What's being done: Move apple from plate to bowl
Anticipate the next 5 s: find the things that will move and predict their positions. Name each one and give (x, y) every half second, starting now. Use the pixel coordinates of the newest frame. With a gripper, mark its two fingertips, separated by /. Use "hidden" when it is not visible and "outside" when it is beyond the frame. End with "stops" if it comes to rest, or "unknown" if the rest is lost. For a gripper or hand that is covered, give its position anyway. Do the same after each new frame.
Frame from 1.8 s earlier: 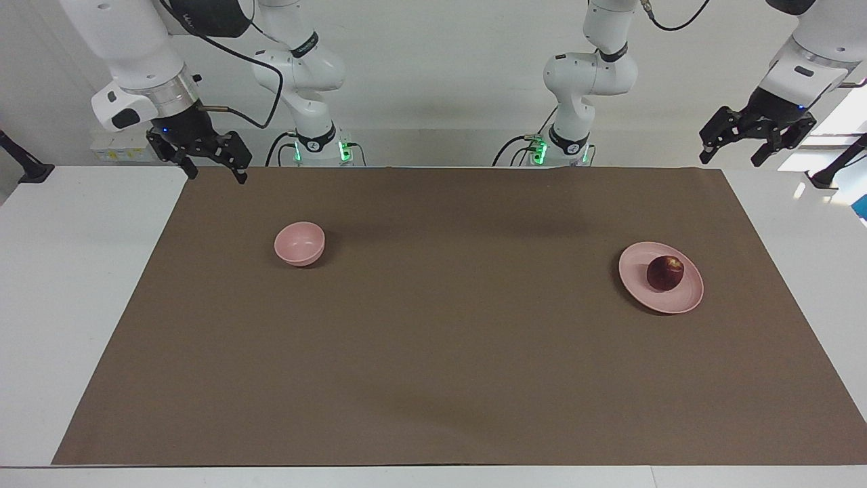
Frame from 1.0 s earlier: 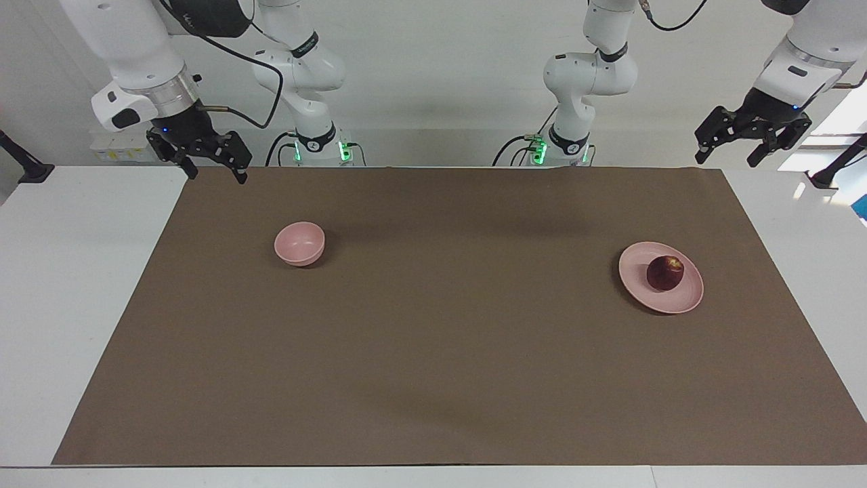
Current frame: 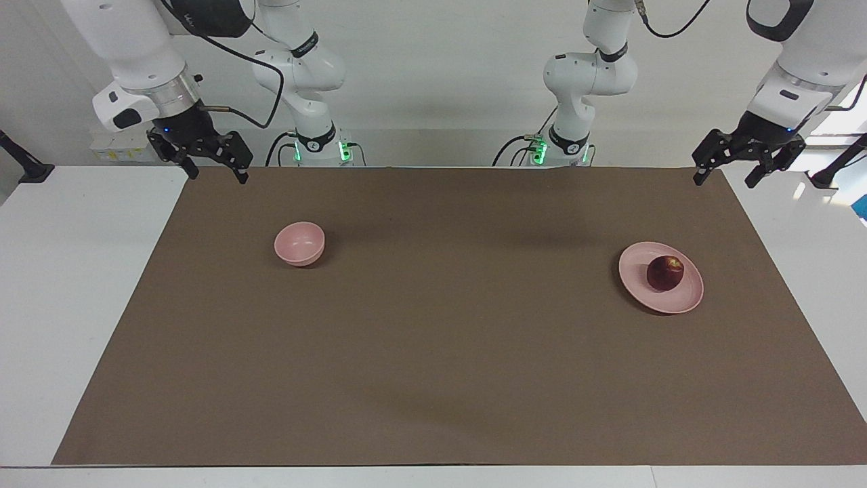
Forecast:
dark red apple: (665, 272) (665, 272) (665, 272) (665, 273) (666, 274) (666, 275) (578, 253) (524, 240) (511, 234) (502, 227) (498, 226)
robot's left gripper: (686, 217)/(731, 219) (676, 244)/(718, 246) (660, 269)/(698, 269) (653, 275)/(685, 275) (658, 277)/(684, 277) (644, 263)/(668, 265) (574, 251)/(592, 259) (519, 235)/(534, 245) (499, 223)/(514, 234) stops
robot's right gripper: (197, 176)/(243, 180) (198, 175)/(244, 179) (208, 168)/(252, 173) (236, 184)/(279, 186) (295, 192)/(330, 197) (354, 184)/(380, 199) (410, 186)/(429, 206) (444, 195)/(461, 219) (458, 197)/(476, 221) (464, 207)/(476, 232) (473, 208)/(484, 234)

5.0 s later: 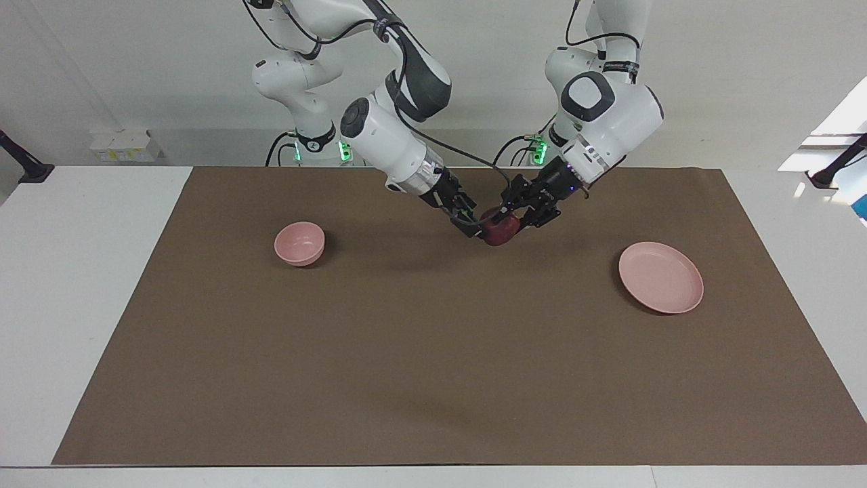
dark red apple: (499, 226) (492, 220) (489, 219) (485, 218) (469, 216) (430, 209) (377, 212) (343, 220) (308, 227) (292, 238) (295, 242)
robot's left gripper: (494, 222)/(510, 233) (483, 216)/(499, 227) (484, 216)/(500, 228) (484, 208)/(504, 225) (514, 218)/(540, 236) (573, 232)/(609, 246) (667, 211)/(716, 216) (734, 159)/(785, 161) (733, 150)/(785, 152) (729, 142)/(780, 145) (727, 141)/(777, 144)
robot's right gripper: (473, 208)/(484, 234) (479, 210)/(489, 237) (483, 215)/(491, 236) (476, 215)/(485, 235) (463, 214)/(474, 232) (423, 210)/(445, 220) (355, 212)/(382, 220) (283, 226)/(312, 229) (274, 235)/(300, 235) (274, 233)/(309, 233) (257, 228)/(298, 228)

